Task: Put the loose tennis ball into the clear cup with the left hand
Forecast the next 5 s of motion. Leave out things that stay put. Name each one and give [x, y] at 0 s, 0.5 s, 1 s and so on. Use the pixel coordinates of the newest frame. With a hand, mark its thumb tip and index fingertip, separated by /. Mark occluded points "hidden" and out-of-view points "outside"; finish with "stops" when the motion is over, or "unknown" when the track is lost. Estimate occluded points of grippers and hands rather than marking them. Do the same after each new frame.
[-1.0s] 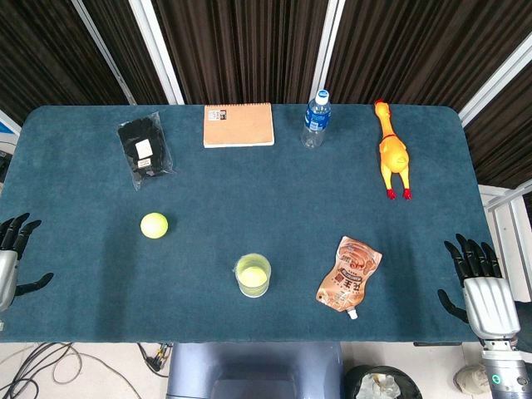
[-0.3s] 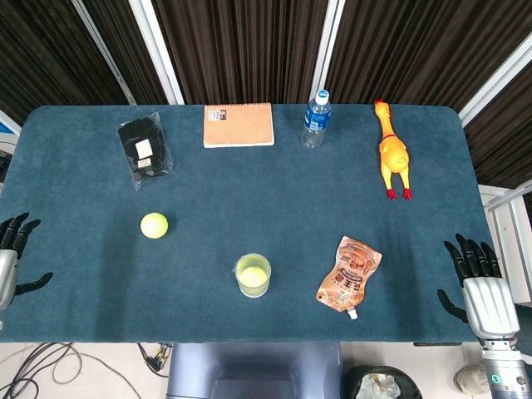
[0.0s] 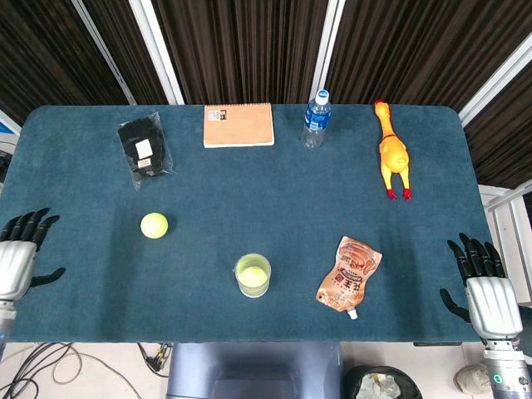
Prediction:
yellow tennis ball: [154, 225] [154, 225] [154, 225] [154, 225] [156, 224] [164, 218] [194, 222] [235, 245] [251, 261] [253, 270] [253, 273]
left hand: [65, 269]/[59, 217] [104, 251]/[112, 199] [134, 247]/[150, 200] [145, 245]/[161, 204] [149, 239]/[164, 207] [158, 233]/[172, 202] [187, 238]/[204, 206] [225, 260]/[248, 228] [241, 274]/[265, 243] [240, 280]/[266, 246] [232, 276]/[262, 236]

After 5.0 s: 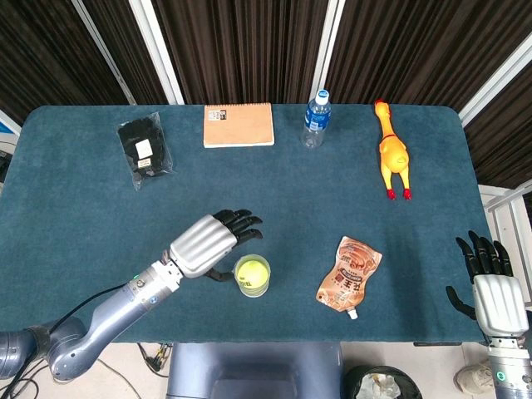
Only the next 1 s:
left hand: [232, 276]/[262, 236] [133, 249]/[145, 198] [62, 270]/[61, 218]

